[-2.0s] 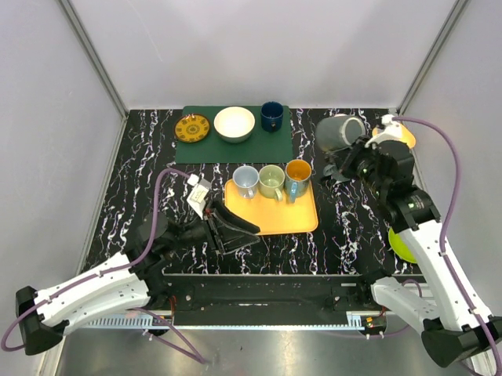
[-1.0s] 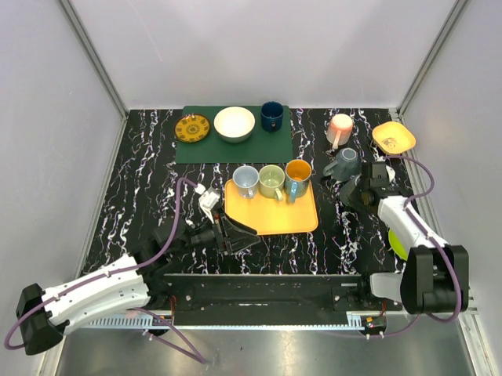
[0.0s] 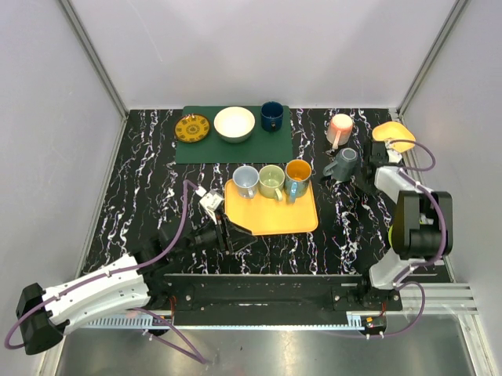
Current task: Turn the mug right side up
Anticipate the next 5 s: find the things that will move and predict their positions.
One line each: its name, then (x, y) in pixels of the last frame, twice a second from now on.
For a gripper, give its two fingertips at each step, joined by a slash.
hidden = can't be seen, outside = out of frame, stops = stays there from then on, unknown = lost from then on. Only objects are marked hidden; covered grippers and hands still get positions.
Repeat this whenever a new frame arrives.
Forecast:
dark grey mug: (367, 175) (373, 161) (373, 161) hidden (373, 161) stops
blue butterfly mug: (297, 179) (297, 179) (297, 179) (297, 179) (297, 179) (297, 179) (297, 180) (296, 186) (292, 176) (282, 155) (295, 158)
robot's left gripper: (252, 232)/(257, 237) (249, 231)/(255, 236) (244, 223)/(259, 231) (255, 191)/(279, 199) (280, 182)/(300, 188) (284, 181)/(299, 187) (289, 185)/(298, 189) (292, 187)/(296, 189) (285, 180)/(290, 182) (269, 165)/(271, 164) (283, 172)/(284, 171)
robot's right gripper: (363, 188)/(365, 190) (360, 171)/(364, 174) (366, 161)/(381, 174) (329, 153)/(347, 162) (334, 167)/(353, 175) (331, 175)/(349, 182) (331, 176)/(349, 183) (331, 177)/(349, 184) (331, 179)/(349, 186) (310, 197)/(317, 197) (297, 187)/(298, 190)

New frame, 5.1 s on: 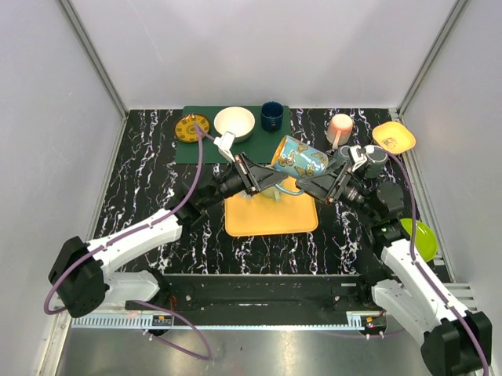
blue butterfly mug: (300, 160) (298, 152) (296, 152) (291, 155) (287, 156) (292, 152) (300, 139) (308, 134) (310, 127) (316, 128) (315, 127)
robot's left gripper: (285, 174)/(286, 173) (289, 173)/(290, 172) (291, 175)/(292, 174) (285, 179)/(286, 178) (283, 177)/(283, 177) (275, 182)/(275, 181) (245, 187)/(246, 188) (231, 201)/(237, 201) (219, 209)/(229, 207) (217, 212)/(230, 210) (212, 211)/(230, 208)
robot's right gripper: (297, 181)/(297, 184) (291, 171)/(290, 174) (286, 171)/(285, 173) (287, 175)/(286, 176) (285, 174)/(285, 174) (289, 176)/(289, 176) (297, 156)/(300, 157) (309, 144)/(313, 145) (304, 135)/(309, 136) (313, 138)/(318, 138) (306, 132)/(320, 135)

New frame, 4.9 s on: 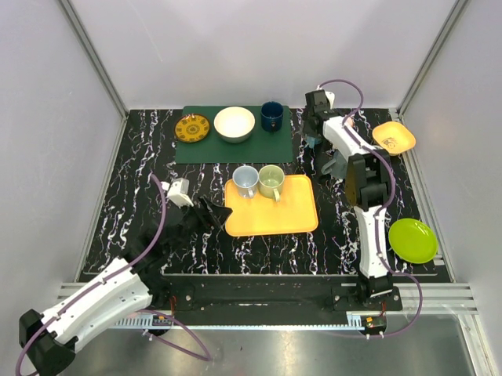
pale blue-white footed mug: (246, 180) (246, 180) (246, 180) hidden (246, 180) (246, 180) (247, 165) (259, 157) (271, 155) (270, 149) (267, 145)
robot's left gripper: (214, 211)/(230, 208) (212, 203)/(234, 199) (235, 193)/(254, 190) (239, 190)/(252, 188) (236, 187)/(244, 185) (239, 188)/(241, 187) (239, 181)/(242, 181) (257, 171)/(258, 171) (265, 172)/(266, 172) (266, 168)/(266, 168) (266, 164)/(266, 164)
robot's right gripper: (306, 134)/(320, 136) (309, 116)/(326, 122) (307, 166)/(323, 170) (310, 166)/(326, 170) (310, 169)/(326, 172) (309, 173)/(325, 177) (297, 180)/(311, 181) (277, 185)/(277, 186) (271, 177)/(272, 178) (269, 166)/(269, 167) (267, 160)/(266, 161)

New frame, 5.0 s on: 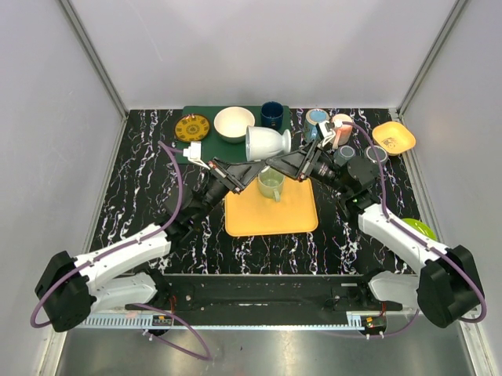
pale blue-white footed mug: (267, 145) (265, 145) (267, 147) (282, 153) (324, 178) (339, 195) stops
robot's left gripper: (266, 164)/(266, 164) (266, 163)/(267, 162) (274, 187)/(275, 187) (253, 190)/(254, 191) (231, 200)/(234, 202) (230, 206)/(238, 206) (230, 206)/(238, 206) (230, 207)/(247, 206) (255, 190)/(277, 189) (260, 191)/(278, 191) (262, 189)/(271, 189)
robot's right gripper: (267, 160)/(267, 161) (265, 157)/(265, 157) (267, 161)/(267, 161) (281, 168)/(281, 168) (329, 190)/(329, 190) (340, 203)/(340, 203) (338, 205)/(338, 205) (330, 192)/(347, 199) (321, 186)/(337, 192) stops

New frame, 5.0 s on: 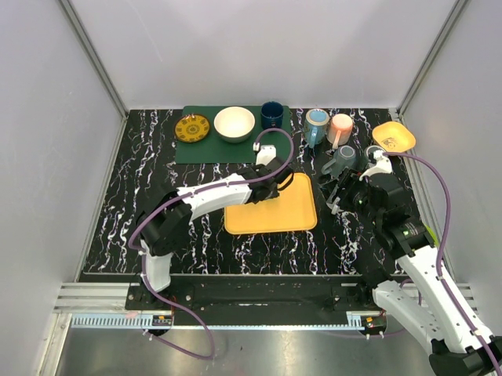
light green mug: hidden hidden hidden hidden hidden (262, 182) (269, 161) (277, 154) (274, 149) (271, 147) (274, 151)
robot's left gripper: (263, 189)/(269, 189) (256, 191)/(266, 190) (261, 188)/(263, 188) (258, 189)/(264, 189) (261, 189)/(263, 189) (255, 189)/(258, 189) (259, 173)/(260, 172) (266, 170)/(266, 169) (267, 168)/(267, 167) (265, 167)/(265, 166) (252, 179)/(253, 177)
robot's right gripper: (321, 187)/(337, 192) (320, 188)/(336, 193) (318, 190)/(334, 195) (318, 191)/(333, 196) (317, 190)/(332, 195) (311, 189)/(325, 192) (288, 198)/(291, 200) (276, 181)/(276, 183) (268, 171)/(267, 172) (266, 169)/(265, 170) (269, 173)/(269, 173)

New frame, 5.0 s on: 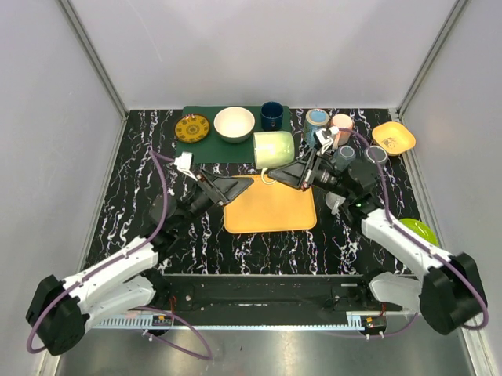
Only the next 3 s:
light green mug: (274, 151) (317, 160) (344, 207) (351, 221) stops
robot's left gripper: (251, 180)/(252, 178) (228, 196)/(234, 193) (236, 214)/(245, 208) (236, 218)/(245, 212) (234, 226)/(243, 219) (233, 228)/(242, 221) (217, 212)/(233, 208)
robot's right gripper: (269, 173)/(269, 173) (313, 180)/(316, 180) (345, 223)/(348, 225) (344, 231)/(347, 233) (342, 236)/(345, 237) (331, 221)/(349, 234) (311, 178)/(331, 184)

